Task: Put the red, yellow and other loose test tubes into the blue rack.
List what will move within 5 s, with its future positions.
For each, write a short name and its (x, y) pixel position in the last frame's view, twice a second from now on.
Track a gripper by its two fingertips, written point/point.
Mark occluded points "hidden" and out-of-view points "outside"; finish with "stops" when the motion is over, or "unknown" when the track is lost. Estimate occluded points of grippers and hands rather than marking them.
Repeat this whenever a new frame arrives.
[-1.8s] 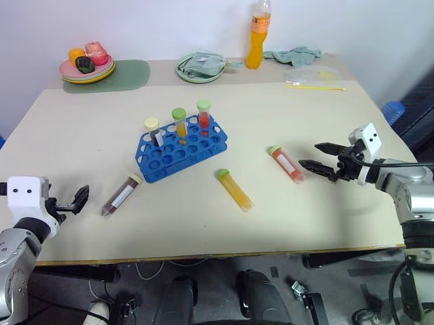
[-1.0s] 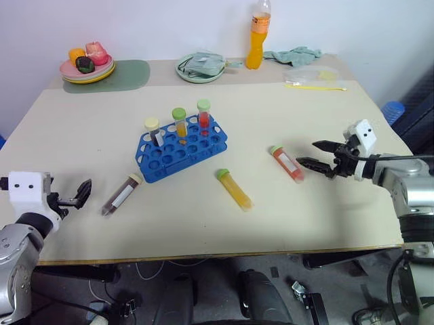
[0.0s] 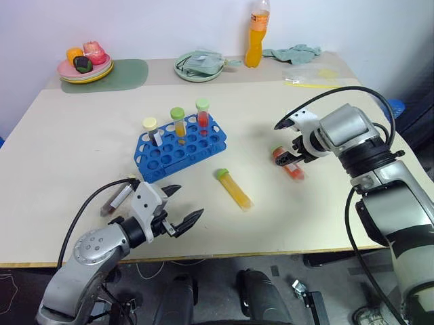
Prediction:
red test tube with green cap: (288, 164) (285, 159) (236, 129) (212, 118) (206, 118) (210, 121) (212, 128) (212, 132) (211, 132) hidden hidden
yellow test tube with green cap: (235, 190) (235, 190) (231, 189) (230, 189) (230, 189) (230, 189) (230, 189) (230, 189) (230, 189) (218, 174) (197, 150)
left gripper: (182, 186)/(204, 209) (184, 189)/(206, 213) (171, 172)/(196, 189) (166, 163)/(193, 179) (167, 161)/(195, 177) (169, 161)/(196, 178) (170, 161)/(196, 179) (155, 167)/(181, 185) (144, 179)/(169, 196) (143, 183)/(168, 200) (143, 183)/(168, 200)
right gripper: (275, 161)/(290, 153) (277, 158)/(288, 152) (229, 127)/(241, 123) (205, 114)/(218, 111) (200, 114)/(212, 111) (203, 117)/(215, 114) (202, 120)/(221, 111) (214, 146)/(235, 133) (224, 177)/(241, 166) (212, 173)/(227, 164) (191, 151)/(205, 142)

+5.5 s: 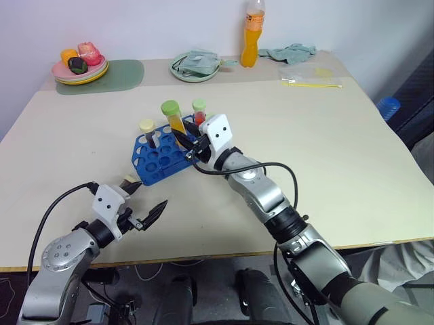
yellow test tube with green cap: (176, 126) (179, 131) (182, 135) (188, 142) (187, 142) (186, 142) (189, 141) (192, 141) stops
brown test tube with cream cap: (117, 196) hidden hidden (117, 196) (114, 196) (109, 194) (133, 172) (158, 149) (167, 142) (166, 147) (167, 151)
left gripper: (142, 182)/(167, 200) (145, 176)/(171, 194) (147, 171)/(174, 188) (102, 170)/(134, 183) (104, 182)/(126, 191) (104, 191)/(117, 197) (127, 168)/(141, 172) (151, 146)/(165, 147) (150, 143)/(166, 145) (122, 159)/(144, 162) (73, 177)/(102, 181)
right gripper: (171, 129)/(183, 120) (174, 134)/(185, 126) (176, 138)/(191, 131) (176, 150)/(196, 124) (189, 180)/(200, 149) (199, 206)/(203, 171) (200, 196)/(210, 167) (201, 187)/(216, 163) (211, 180)/(227, 159) (236, 173)/(252, 152) (274, 162)/(292, 144)

